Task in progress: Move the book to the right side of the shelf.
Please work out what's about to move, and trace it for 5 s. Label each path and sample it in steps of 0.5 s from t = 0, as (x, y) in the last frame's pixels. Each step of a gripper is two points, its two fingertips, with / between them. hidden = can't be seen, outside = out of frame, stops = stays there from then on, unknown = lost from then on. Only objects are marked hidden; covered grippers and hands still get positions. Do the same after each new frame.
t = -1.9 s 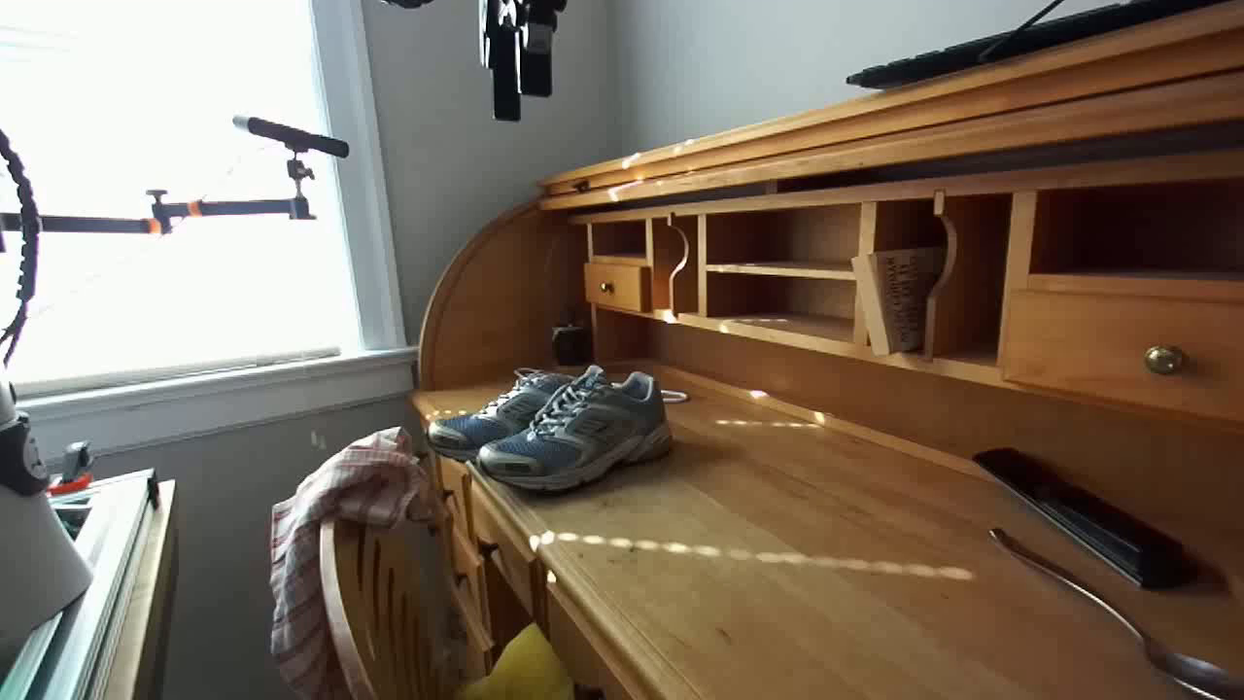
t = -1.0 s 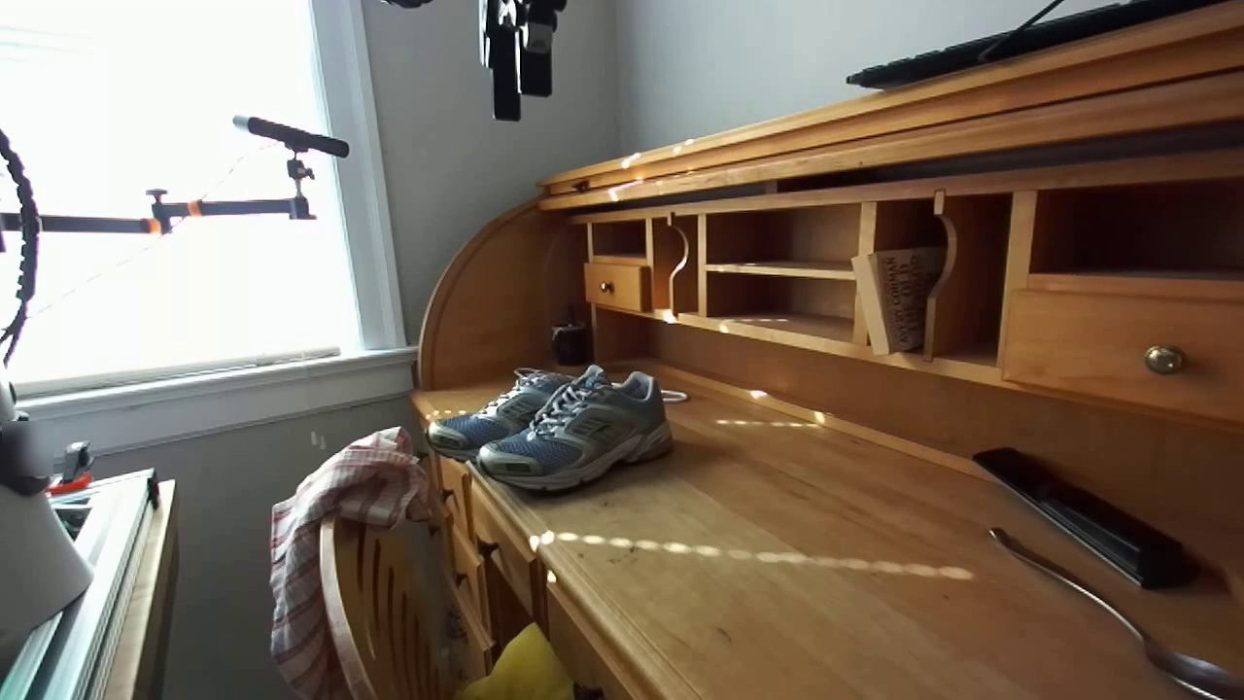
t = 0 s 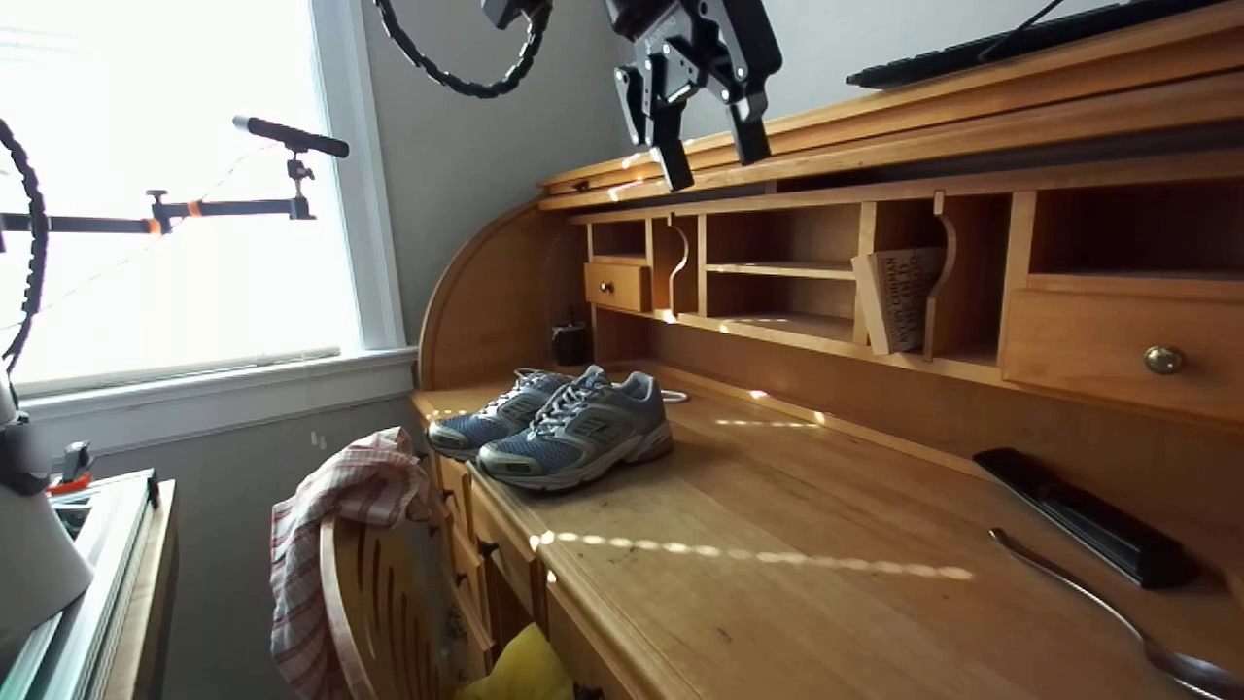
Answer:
gripper: (760, 165)/(688, 192) (822, 222)/(737, 241) (833, 256)/(747, 269) (835, 245)/(748, 257) (838, 245)/(750, 252) (858, 284)/(767, 284) (874, 286)/(786, 285) (876, 287)/(788, 289) (877, 285)/(789, 287) (893, 278)/(805, 277) (887, 306)/(800, 302)

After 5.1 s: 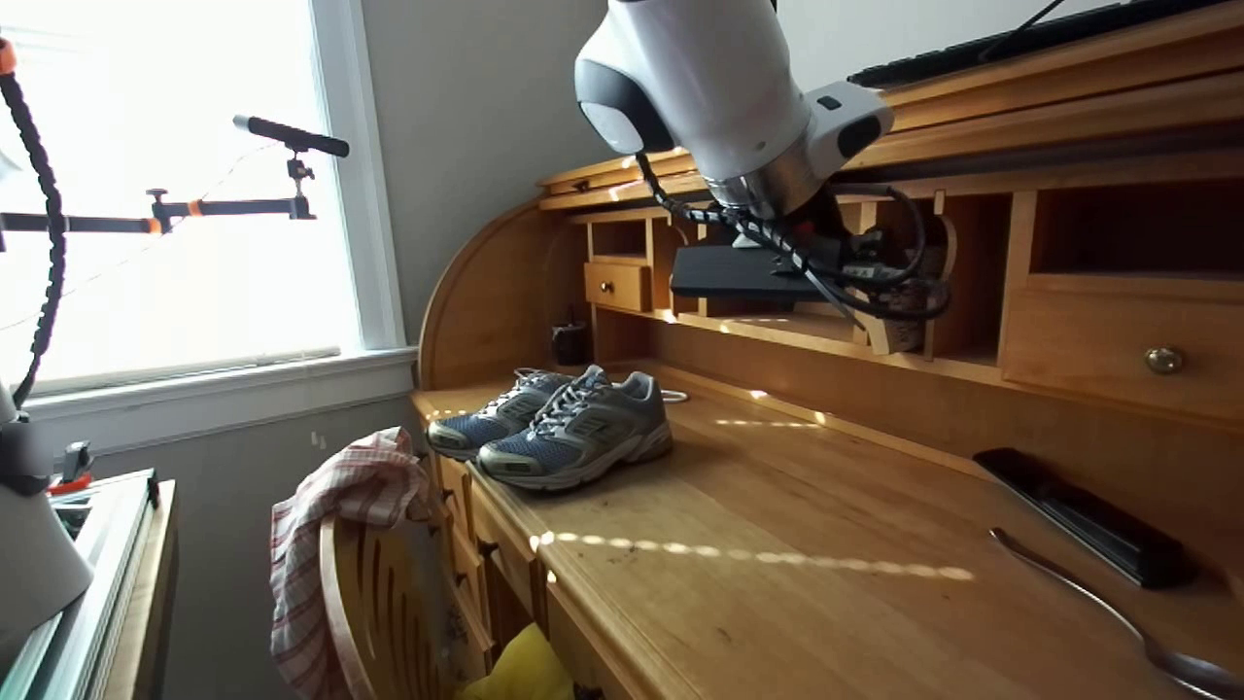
paperback book: (914, 299) (914, 299) (914, 299) (914, 299) (914, 299) (914, 299) (921, 297) (917, 291) (893, 287) (872, 277) (850, 268)
gripper: (878, 313)/(793, 309) (860, 322)/(778, 321) (876, 308)/(794, 313) (889, 301)/(806, 307) (901, 300)/(823, 306) (892, 308)/(862, 310) (904, 303)/(885, 304) (903, 304)/(884, 305) (877, 297)/(858, 297) (843, 289)/(824, 288) (826, 263)/(807, 263)

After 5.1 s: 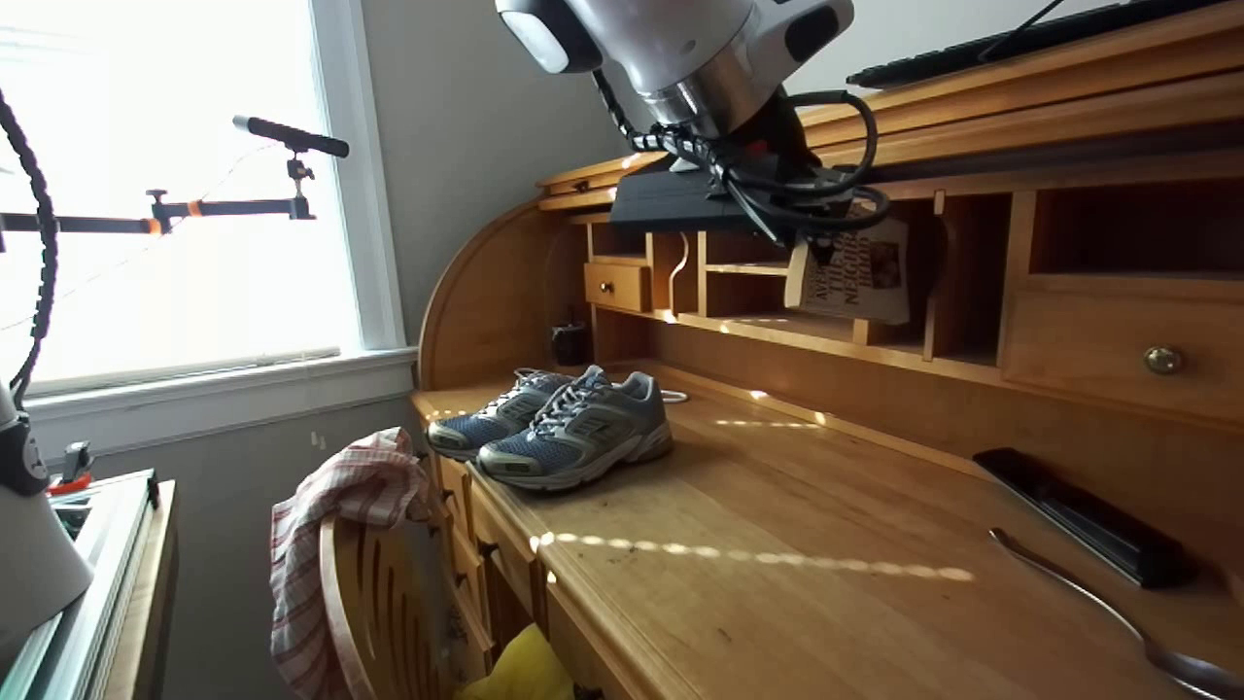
paperback book: (848, 266) (855, 258) (873, 243) (882, 254) (901, 264) (923, 272) (944, 282) (958, 287) (964, 293) (968, 299) (972, 303)
gripper: (825, 260)/(806, 260) (827, 254)/(807, 254) (840, 240)/(819, 240) (849, 254)/(828, 254) (877, 254)/(855, 253) (897, 270)/(875, 269) (921, 289)/(898, 288) (930, 291)/(908, 289) (938, 294)/(916, 293) (938, 311)/(917, 308) (944, 313)/(923, 311)

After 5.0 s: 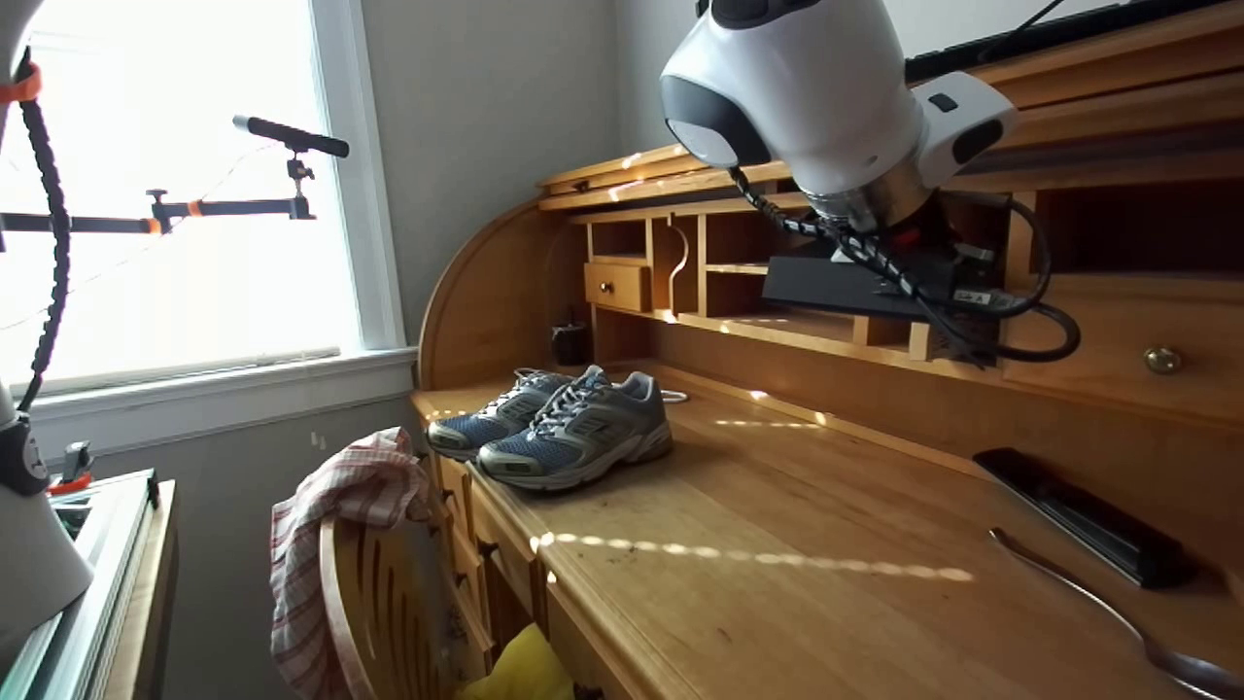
gripper: (944, 313)/(923, 311) (949, 314)/(928, 312) (950, 317)/(928, 314) (953, 313)/(895, 309) (949, 309)/(928, 309) (947, 283)/(883, 284) (942, 262)/(854, 266) (917, 253)/(852, 257) (885, 272)/(872, 272) (881, 284)/(881, 284) (899, 287)/(898, 287)

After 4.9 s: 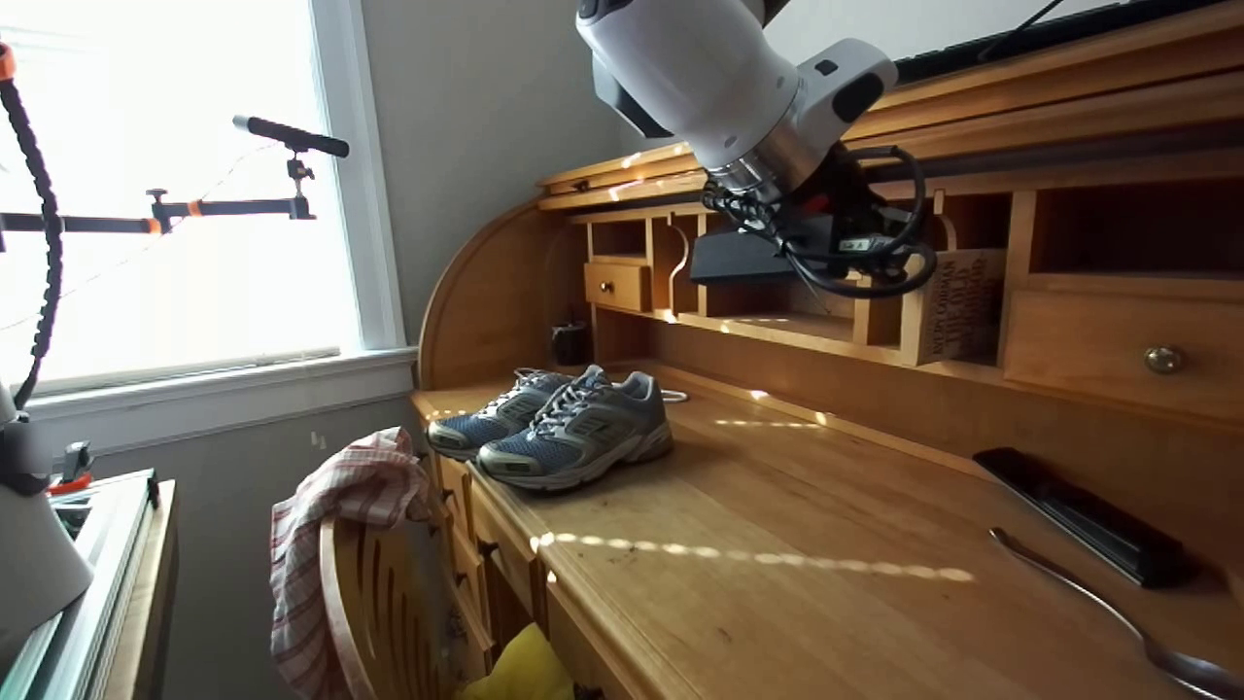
paperback book: (964, 305) (971, 305) (984, 305) (990, 305) (990, 305) (986, 305) (979, 305) stops
gripper: (897, 286)/(896, 287) (912, 292)/(911, 292) (934, 290)/(933, 290) (948, 290)/(948, 290) (950, 291)/(949, 291) (937, 289)/(937, 289) (870, 295)/(869, 295) (834, 290)/(812, 290) (787, 303)/(736, 285) (752, 274)/(704, 245) (731, 248)/(683, 225)

